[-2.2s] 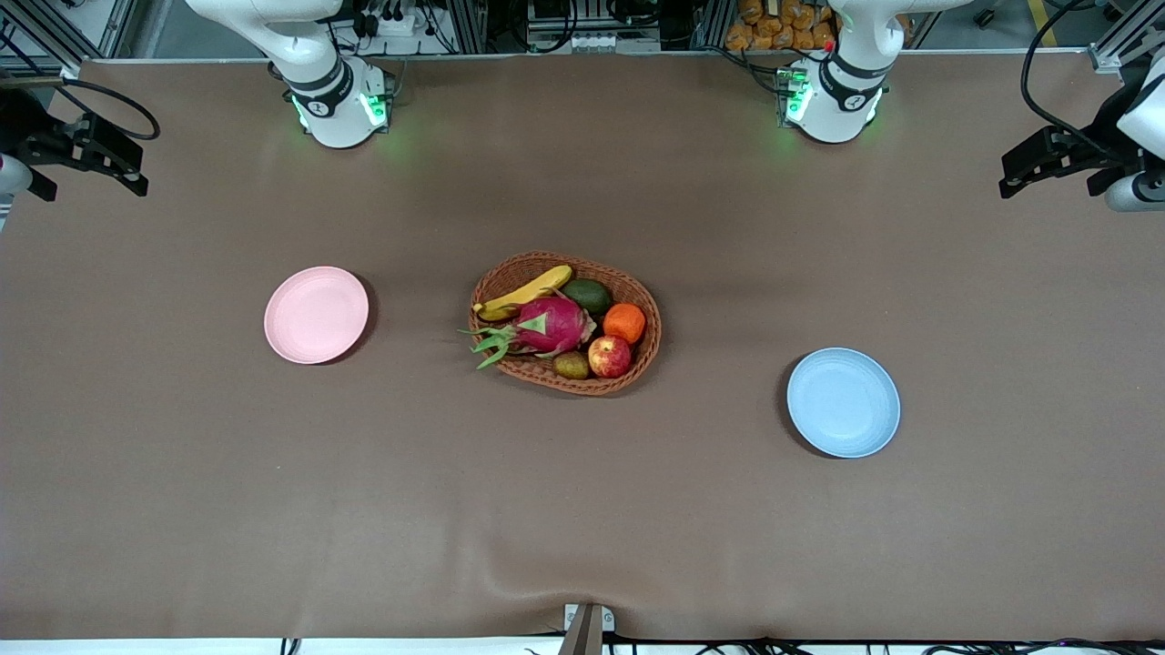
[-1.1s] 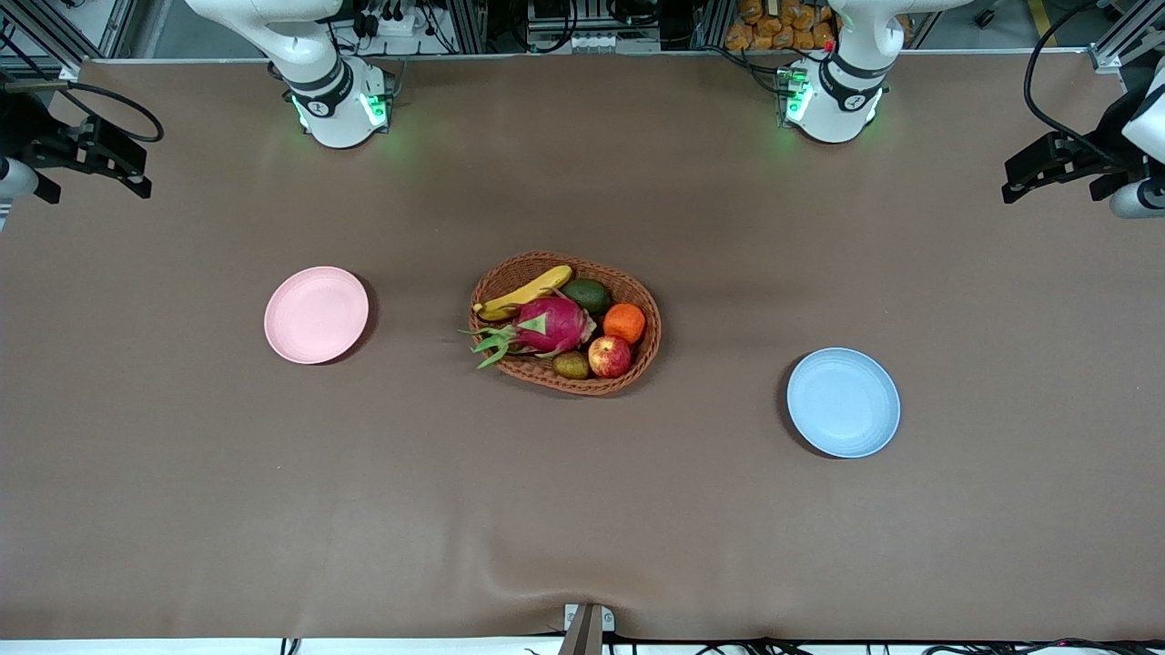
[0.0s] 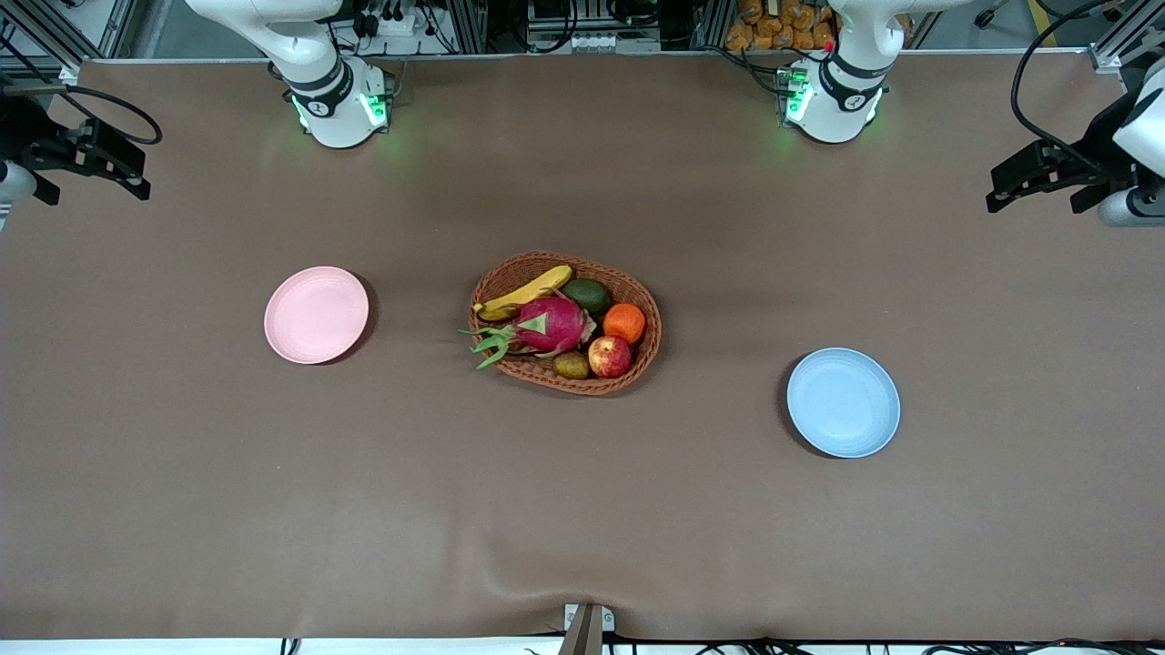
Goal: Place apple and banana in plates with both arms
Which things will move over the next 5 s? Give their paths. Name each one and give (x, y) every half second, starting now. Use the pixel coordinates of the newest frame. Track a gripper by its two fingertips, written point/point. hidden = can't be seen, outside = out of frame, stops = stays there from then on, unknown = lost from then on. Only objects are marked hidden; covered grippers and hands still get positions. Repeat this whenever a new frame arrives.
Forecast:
robot's left gripper: (990, 208)/(1068, 206) (964, 218)/(1042, 219) (947, 226)/(1023, 229) (852, 261)/(923, 265) (727, 310)/(789, 309) (655, 336)/(709, 328) (624, 355)/(674, 343) (602, 368)/(649, 356) (595, 365)/(641, 350) (596, 365)/(641, 350) (588, 361)/(633, 345)

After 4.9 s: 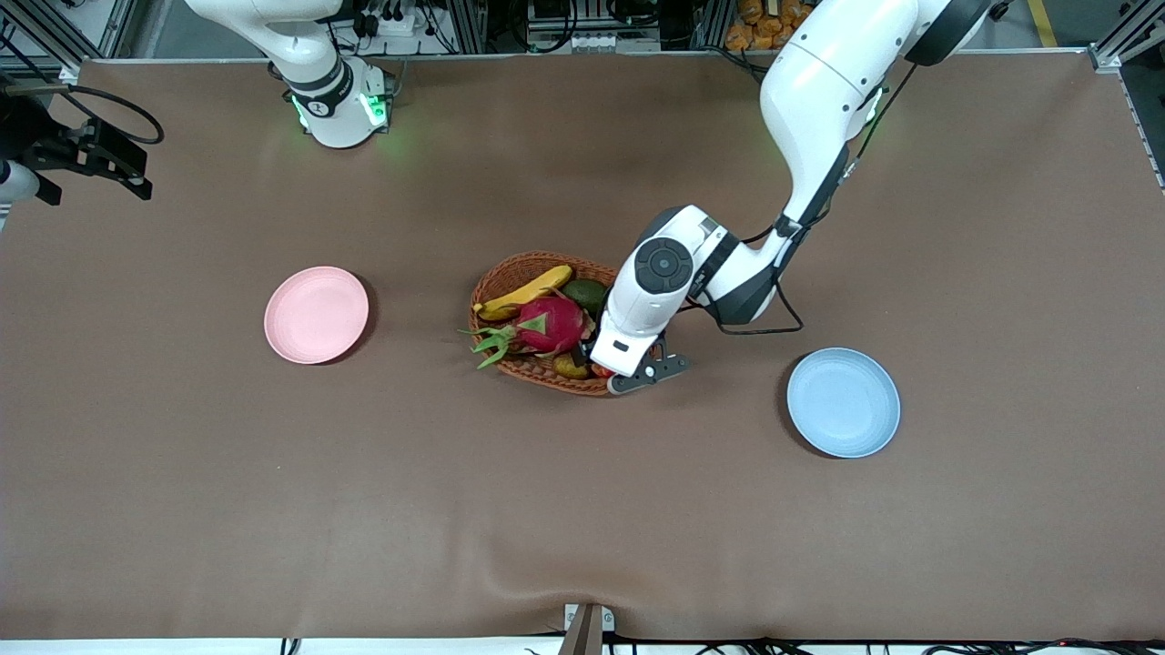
red apple: (610, 357) (610, 357) (610, 357) (617, 364) (650, 376) (697, 387) (763, 389) (844, 386) stops
robot's left gripper: (590, 361)/(634, 346) (589, 362)/(633, 347) (593, 362)/(627, 350) (597, 366)/(631, 353) (638, 386)/(674, 370) (679, 393)/(715, 375) (747, 393)/(787, 379) (836, 389)/(878, 383) (842, 386)/(878, 381) (825, 388)/(857, 378) (826, 389)/(857, 376)
robot's right gripper: (63, 198)/(146, 192) (63, 198)/(146, 192) (62, 198)/(146, 192) (62, 198)/(145, 192) (62, 199)/(146, 194) (83, 226)/(163, 220) (135, 232)/(207, 227) (268, 248)/(325, 265) (359, 272)/(405, 301) (422, 297)/(452, 323) (461, 299)/(486, 322)

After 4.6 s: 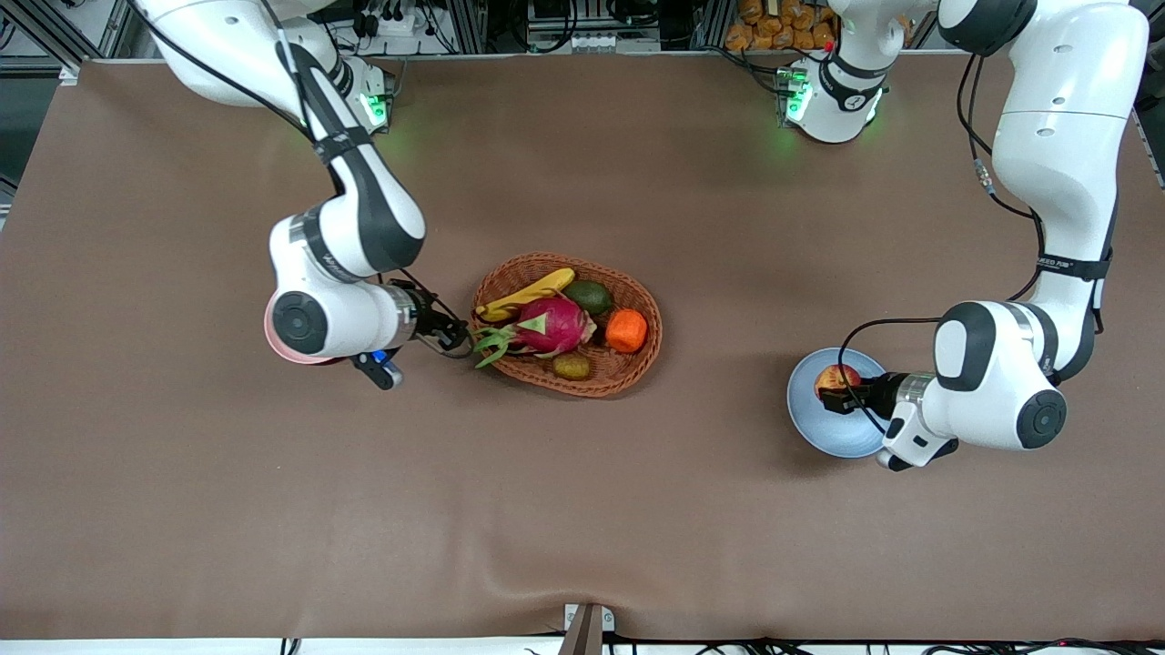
yellow banana: (528, 293) (528, 293) (528, 293) (528, 293) (528, 293) (528, 293) (523, 287) (448, 282) (368, 283) (336, 306) (312, 310)
robot's left gripper: (825, 388)/(857, 378) (827, 389)/(858, 375) (829, 389)/(859, 373) (829, 394)/(868, 373) (839, 402)/(879, 381) (844, 391)/(886, 371) (860, 367)/(907, 347) (910, 323)/(965, 303) (975, 277)/(1044, 258) (995, 247)/(1069, 232) (992, 234)/(1068, 222)
robot's right gripper: (433, 299)/(462, 324) (464, 300)/(486, 320) (467, 303)/(484, 319) (470, 304)/(485, 318) (479, 305)/(491, 316) (480, 307)/(488, 316) (480, 309)/(485, 314) (440, 289)/(446, 294) (315, 324)/(323, 324) (308, 348)/(316, 347) (280, 352)/(288, 351)

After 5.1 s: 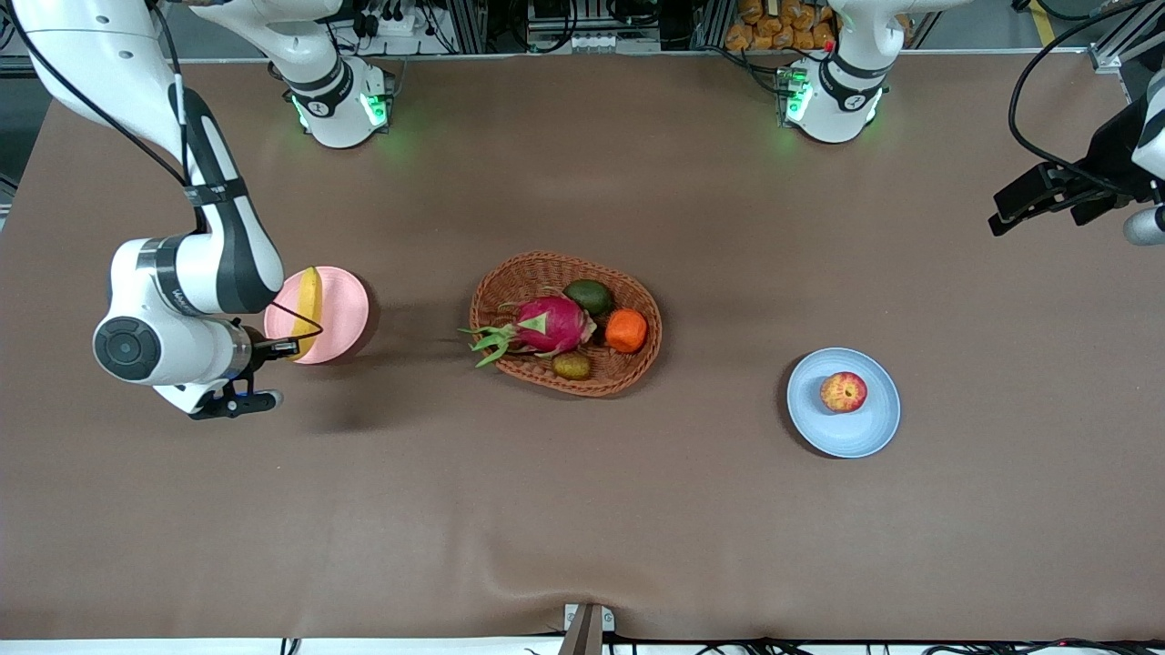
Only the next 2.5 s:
robot's right gripper: (278, 352)/(285, 351) (285, 349)/(292, 348) (271, 352)/(302, 348) (209, 364)/(268, 356) (137, 373)/(207, 364) (56, 289)/(138, 283)

